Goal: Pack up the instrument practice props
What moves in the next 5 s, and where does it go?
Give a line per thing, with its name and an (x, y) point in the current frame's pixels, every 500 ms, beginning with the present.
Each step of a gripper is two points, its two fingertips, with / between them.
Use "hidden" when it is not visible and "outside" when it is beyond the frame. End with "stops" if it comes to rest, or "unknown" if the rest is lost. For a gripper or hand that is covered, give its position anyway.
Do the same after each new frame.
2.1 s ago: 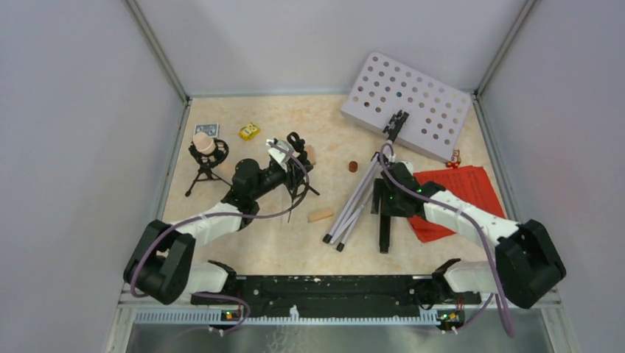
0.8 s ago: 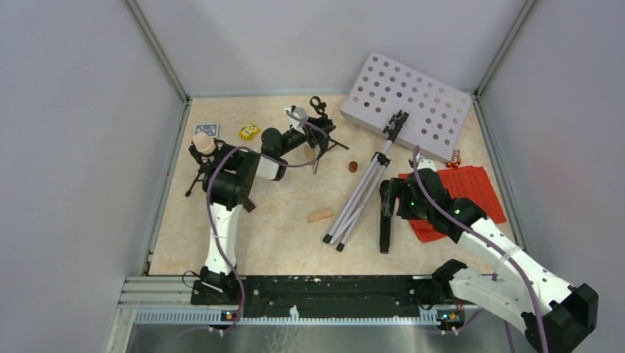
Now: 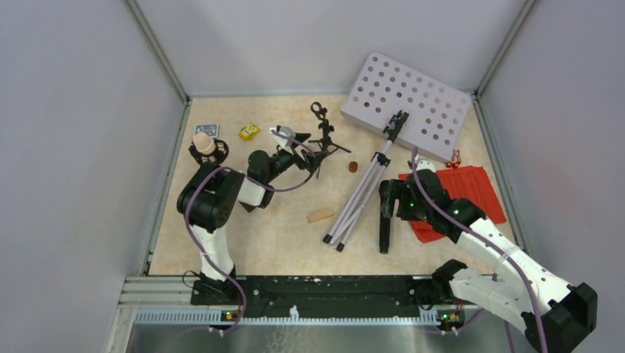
black tripod stand with round shock mount: (208, 165) (208, 165) hidden (208, 165) (208, 164) (208, 163) (219, 159) (246, 162) (255, 150) (279, 143) (296, 154)
peach-pink microphone: (217, 160) (217, 160) (217, 160) (217, 160) (217, 160) (218, 161) (233, 159) (270, 167) (276, 155) (293, 145) (305, 155)
robot's left gripper: (311, 135)/(328, 150) (290, 124)/(316, 131) (219, 112)/(250, 101) (168, 138)/(187, 115) (189, 156)/(198, 130) (200, 158)/(204, 140) (213, 150)/(215, 138) (263, 148)/(264, 145) (267, 140)/(268, 138) (282, 115)/(283, 113) (301, 135)/(301, 134)
robot's right gripper: (383, 206)/(404, 209) (377, 203)/(397, 205) (357, 181)/(373, 180) (358, 185)/(374, 185) (360, 189)/(377, 189) (361, 191)/(378, 191) (362, 190)/(378, 191) (363, 191)/(380, 192) (363, 191)/(380, 192) (363, 190)/(379, 191) (354, 175)/(367, 165)

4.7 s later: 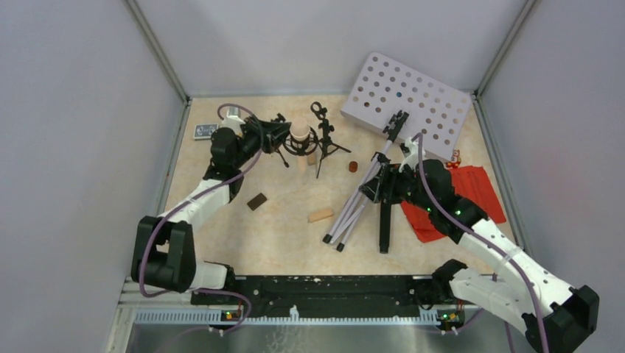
black tripod stand with round shock mount: (290, 141) (299, 160) (297, 165) stops
peach-pink microphone: (301, 142) (308, 162) (307, 168) (306, 169) (306, 169) (313, 173) (346, 193) (378, 213) (404, 228) (405, 221) (397, 219)
robot's left gripper: (293, 125)/(293, 123) (301, 143)/(301, 142) (298, 151)/(298, 149) stops
robot's right gripper: (361, 186)/(376, 185) (339, 181)/(351, 163) (309, 163)/(322, 144) (294, 163)/(308, 143) (296, 161)/(303, 152) (287, 142)/(295, 130) (309, 93)/(322, 81) (385, 143)/(400, 139) (403, 195)/(416, 195) (404, 192)/(416, 193) (392, 189)/(410, 191)

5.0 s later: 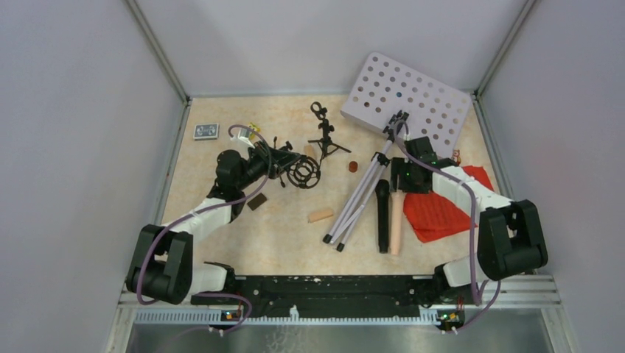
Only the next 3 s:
black tripod stand with round shock mount: (296, 166) (298, 159) (295, 145) stops
robot's left gripper: (299, 155)/(299, 154) (301, 145)/(301, 143) (299, 134)/(296, 123) (285, 137)/(281, 119) (246, 124)/(258, 111) (214, 149)/(240, 143) (208, 157)/(236, 152)
robot's right gripper: (392, 189)/(410, 191) (394, 178)/(417, 180) (398, 177)/(422, 180) (400, 174)/(424, 178) (409, 156)/(434, 159) (423, 150)/(451, 146) (427, 159)/(455, 157)

